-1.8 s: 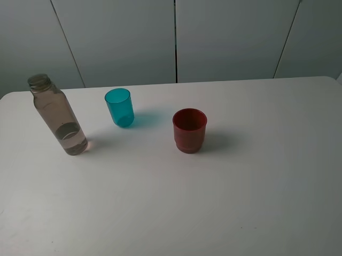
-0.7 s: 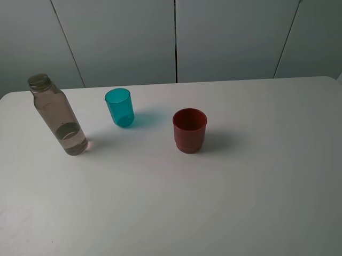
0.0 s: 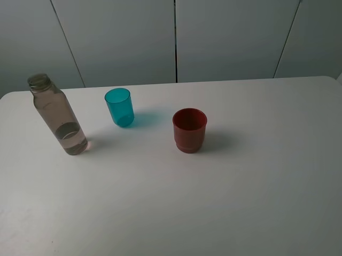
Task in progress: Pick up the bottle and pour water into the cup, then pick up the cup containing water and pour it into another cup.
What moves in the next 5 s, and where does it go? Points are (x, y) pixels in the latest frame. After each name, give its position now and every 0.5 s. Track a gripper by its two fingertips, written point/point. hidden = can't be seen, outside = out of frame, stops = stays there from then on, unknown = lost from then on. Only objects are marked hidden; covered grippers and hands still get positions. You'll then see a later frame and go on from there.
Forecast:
translucent brown bottle: (58, 116) (58, 116) (58, 116) (58, 116) (58, 116) (58, 116) (58, 115) (60, 113) (61, 112) (62, 111) (63, 110)
black robot gripper: outside (12, 107)/(0, 100) (22, 116)/(0, 109) (19, 110)/(0, 103) (25, 105)/(0, 98) (35, 102)/(5, 95) (47, 101)/(16, 94) (62, 101)/(29, 95) (75, 110)/(42, 102) (81, 107)/(48, 99) (85, 107)/(51, 100)

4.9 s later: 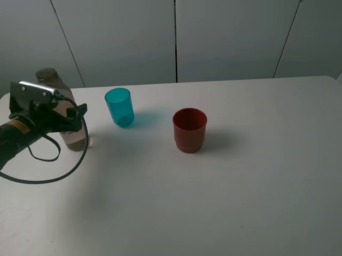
translucent brown bottle: (63, 110) (65, 108) (66, 108) (62, 100) (55, 98) (57, 100) (62, 100) (72, 92) (72, 94) (73, 90) (74, 86)
black robot gripper: (85, 107)/(51, 100) (86, 108)/(54, 101) (86, 108)/(55, 102) (83, 101)/(51, 95) (75, 101)/(46, 92) (77, 107)/(52, 91) (80, 109)/(59, 88) (87, 102)/(70, 80) (84, 105)/(73, 80) (84, 102)/(75, 77) (83, 99)/(76, 74)

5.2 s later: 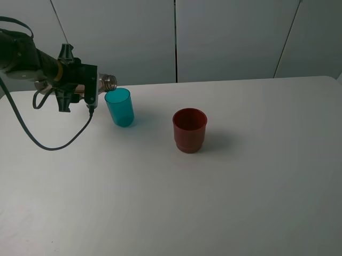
translucent brown bottle: (74, 85) (72, 82) (72, 81) (72, 74) (72, 71) (71, 70) (69, 66) (68, 65) (68, 61) (69, 61) (74, 60)
black robot gripper: (83, 98)/(77, 73) (80, 97)/(75, 71) (79, 96)/(76, 69) (78, 89)/(77, 63) (77, 86)/(77, 60) (76, 85)/(77, 59) (73, 82)/(76, 56) (72, 81)/(76, 55) (70, 77)/(77, 52) (70, 76)/(78, 52) (75, 76)/(84, 52)

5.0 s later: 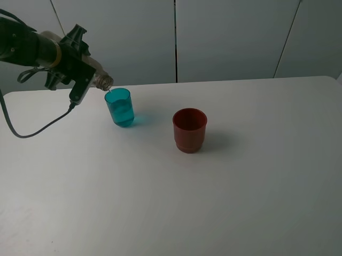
translucent brown bottle: (74, 60) (75, 60) (79, 57) (96, 51) (74, 59) (61, 71) (62, 85) (62, 91) stops
black robot gripper: (75, 76)/(84, 52) (74, 75)/(85, 52) (79, 72)/(86, 48) (101, 66)/(89, 39) (93, 67)/(65, 53) (81, 74)/(51, 65) (81, 87)/(52, 80) (82, 92)/(50, 85) (77, 75)/(43, 68) (83, 68)/(50, 61) (99, 71)/(67, 64)

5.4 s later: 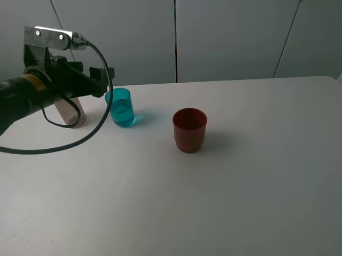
translucent teal cup: (120, 108) (120, 108) (120, 108) (121, 107) (122, 107) (123, 106) (124, 106) (127, 101) (134, 90) (146, 90) (160, 95)
black robot gripper: (112, 73)/(80, 66) (123, 116)/(94, 109) (126, 116)/(100, 109) (133, 110)/(107, 104) (136, 109)/(110, 103) (138, 109)/(112, 102) (141, 108)/(114, 102) (143, 106)/(117, 97) (148, 101)/(125, 84) (156, 106)/(138, 82) (163, 112)/(153, 83)

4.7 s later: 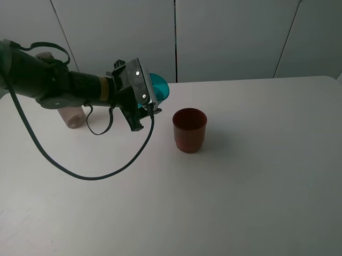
translucent teal cup: (152, 92) (162, 95) (166, 96) (165, 97) (168, 93) (167, 93) (165, 94) (165, 94) (168, 91) (173, 88) (175, 86)
black robot gripper: (160, 110)/(144, 83) (163, 112)/(156, 83) (164, 111)/(161, 82) (162, 111)/(162, 83) (163, 107)/(165, 79) (162, 107)/(166, 79) (159, 107)/(165, 79) (158, 106)/(166, 79) (160, 103)/(170, 76) (162, 99)/(177, 73) (162, 96)/(180, 72)

